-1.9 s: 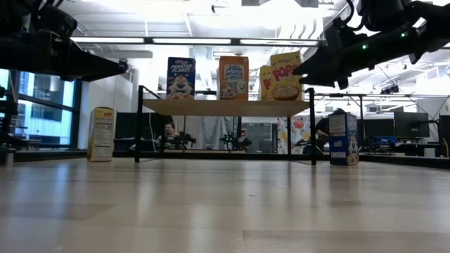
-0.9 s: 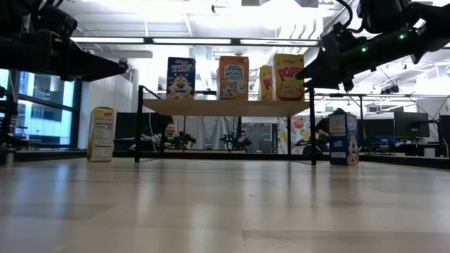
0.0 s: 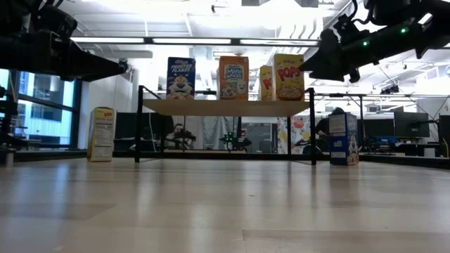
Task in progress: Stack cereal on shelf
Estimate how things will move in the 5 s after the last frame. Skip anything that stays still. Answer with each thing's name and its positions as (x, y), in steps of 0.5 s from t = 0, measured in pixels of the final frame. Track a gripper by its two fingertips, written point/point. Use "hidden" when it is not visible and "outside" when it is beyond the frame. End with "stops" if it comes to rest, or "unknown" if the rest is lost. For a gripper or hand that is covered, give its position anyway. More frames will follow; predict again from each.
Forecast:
robot's right gripper: (298, 74)/(307, 80) (292, 74)/(300, 81) (291, 72)/(299, 79) (291, 73)/(299, 80) (299, 63)/(305, 73) (287, 67)/(293, 77) (277, 74)/(285, 83) (276, 80)/(285, 88) (277, 80)/(286, 87) (268, 80)/(277, 88) (266, 77)/(275, 86)

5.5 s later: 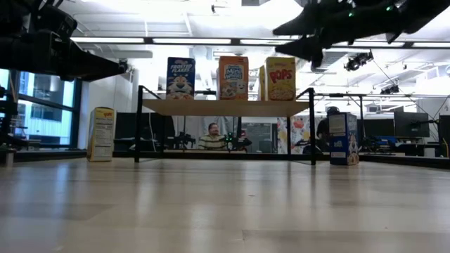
robot's right gripper: (272, 40)/(274, 54) (295, 26)/(291, 43) outside/(302, 17) outside/(304, 6) (338, 3)/(354, 31) (444, 16)/outside outside outside outside outside outside

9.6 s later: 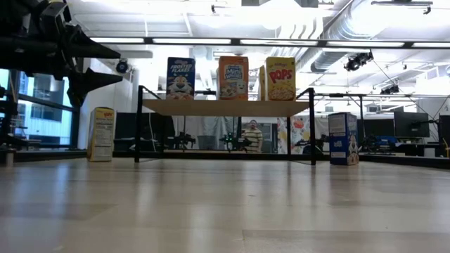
orange Mini-Wheats cereal box: hidden hidden hidden hidden hidden hidden hidden (380, 50) (259, 29) (229, 30) (231, 33)
robot's right gripper: outside outside outside outside outside outside outside outside/(364, 1) outside/(252, 1) (230, 20)/(231, 23) (229, 16)/(231, 21)

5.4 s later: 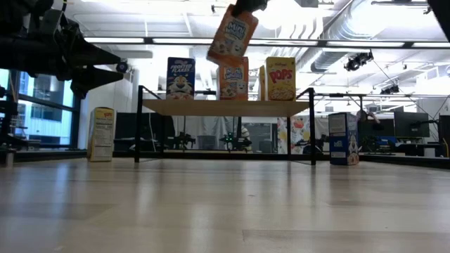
orange Mini-Wheats cereal box: (233, 37) (237, 55) (237, 69) (235, 73) stops
robot's right gripper: (234, 22)/(235, 27) (237, 45)/(236, 48) (235, 57)/(235, 59) (231, 61)/(232, 62) (230, 61)/(231, 62) (230, 65)/(231, 66) (228, 62)/(229, 62) (231, 50)/(231, 51) (265, 30)/(265, 36) (296, 28)/(298, 35) (309, 45)/(313, 53)

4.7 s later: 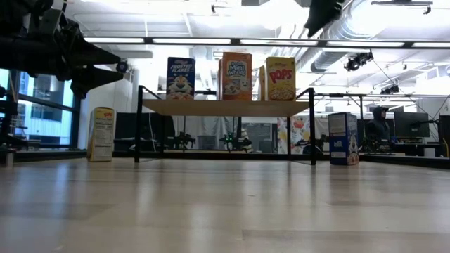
robot's left gripper: (124, 76)/(121, 63) (124, 76)/(121, 63) (124, 76)/(121, 63) (124, 76)/(121, 63) (124, 76)/(121, 62) (124, 76)/(121, 63) (124, 68)/(124, 54) (109, 58)/(116, 45) (107, 43)/(117, 33) (111, 48)/(124, 41) (116, 69)/(131, 61)
robot's right gripper: (304, 34)/(307, 42) (308, 53)/(312, 62) (308, 65)/(308, 75) (328, 81)/(325, 91) (337, 88)/(331, 98) (340, 67)/(333, 75) (346, 56)/(339, 64) (345, 66)/(339, 75) stops

